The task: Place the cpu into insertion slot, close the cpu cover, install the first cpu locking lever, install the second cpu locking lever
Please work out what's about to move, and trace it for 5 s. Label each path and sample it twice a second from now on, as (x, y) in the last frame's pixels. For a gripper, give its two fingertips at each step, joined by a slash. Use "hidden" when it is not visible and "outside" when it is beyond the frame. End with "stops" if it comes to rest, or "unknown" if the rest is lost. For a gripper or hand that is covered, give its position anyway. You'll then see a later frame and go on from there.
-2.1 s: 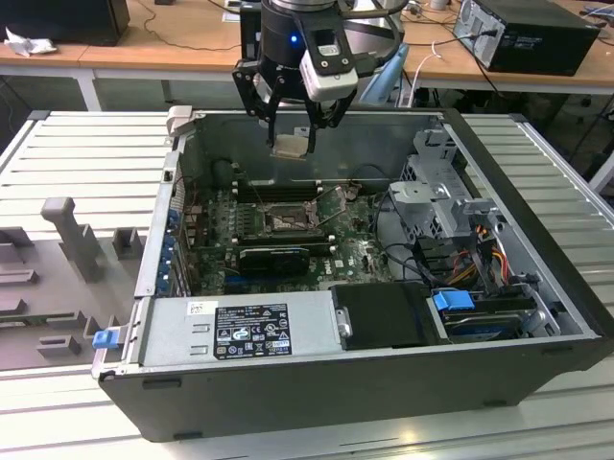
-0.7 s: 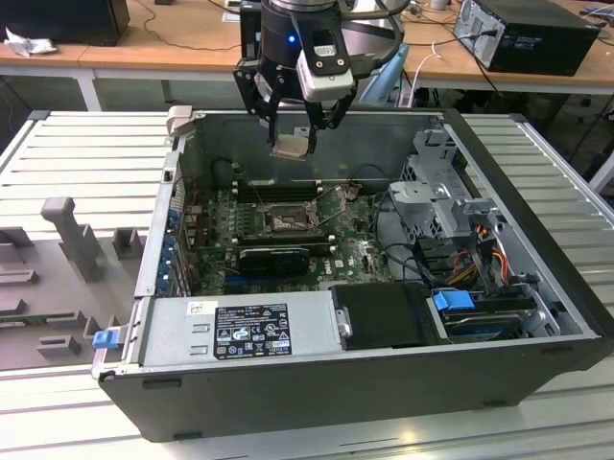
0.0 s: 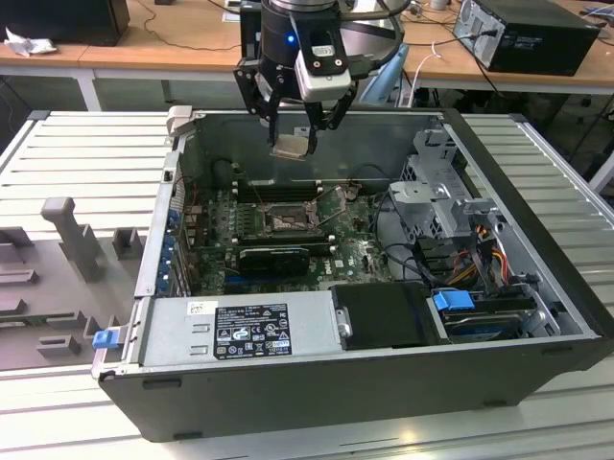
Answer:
gripper: (309, 152)/(277, 146) (309, 152)/(277, 145) (310, 153)/(278, 145) (310, 153)/(278, 145) (310, 153)/(278, 145) (310, 154)/(279, 145) (311, 155)/(280, 144) (311, 156)/(282, 144) (311, 157)/(283, 145) (311, 161)/(284, 148) (310, 165)/(284, 151)

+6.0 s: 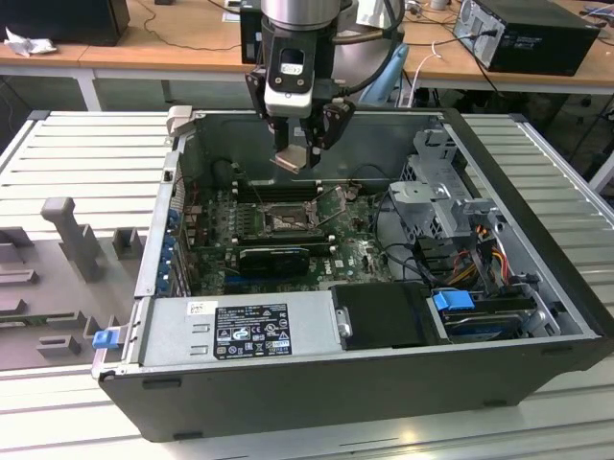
gripper: (310, 167)/(284, 154) (310, 168)/(284, 154) (310, 169)/(284, 155) (310, 169)/(285, 155) (310, 170)/(286, 155) (310, 170)/(287, 155) (310, 172)/(289, 155) (310, 173)/(290, 156) (310, 176)/(291, 158) (309, 179)/(290, 161) (309, 182)/(290, 164)

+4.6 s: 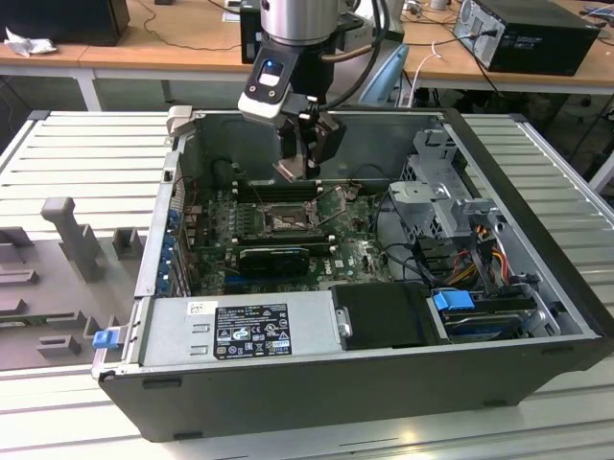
silver CPU chip: (295, 168) (295, 170) (296, 173) (296, 174) (296, 175) (296, 177) (296, 179) (296, 180) stops
gripper: (309, 179)/(290, 162) (309, 182)/(290, 164) (309, 184)/(290, 166) (308, 186)/(292, 167) (308, 187)/(293, 168) (308, 189)/(294, 170) (307, 191)/(296, 171) (307, 192)/(296, 172) stops

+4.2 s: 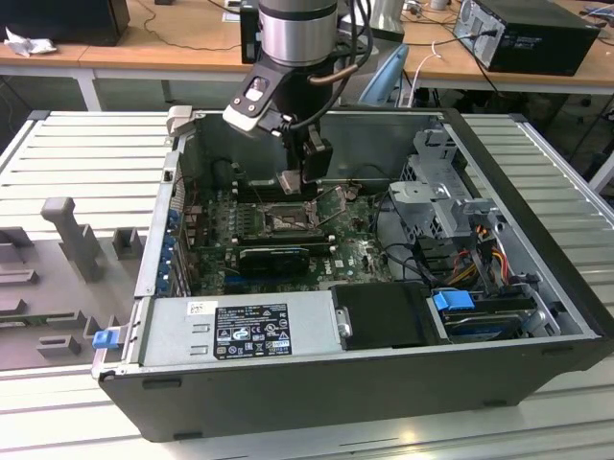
silver CPU chip: (296, 182) (296, 183) (296, 185) (296, 186) (296, 190) (296, 195) (296, 199) (295, 202) (295, 203) (294, 206) (294, 210)
gripper: (306, 194)/(296, 174) (306, 196)/(296, 176) (306, 197)/(297, 177) (305, 199)/(297, 179) (305, 202)/(297, 182) (304, 208)/(297, 188) (304, 214)/(297, 193) (303, 216)/(298, 196) (302, 217)/(298, 196) (301, 221)/(298, 200) (300, 224)/(297, 203)

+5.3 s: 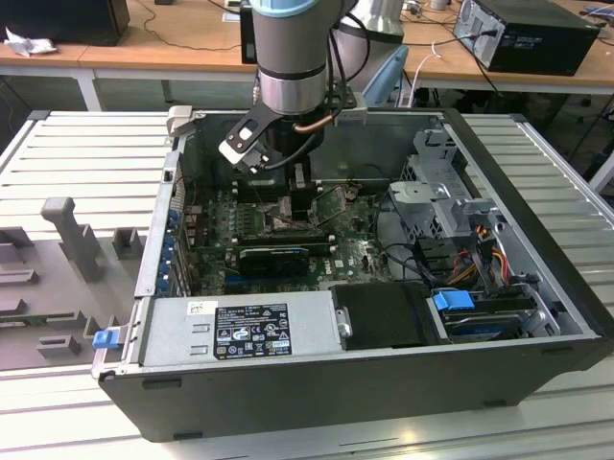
gripper: (299, 221)/(296, 201) (295, 225)/(293, 205) (291, 226)/(289, 206) (291, 228)/(288, 209) (291, 229)/(288, 210) (291, 230)/(288, 211) (291, 231)/(288, 211) (291, 232)/(288, 209) (291, 226)/(289, 209) (290, 217)/(290, 215) (290, 216)/(290, 216)

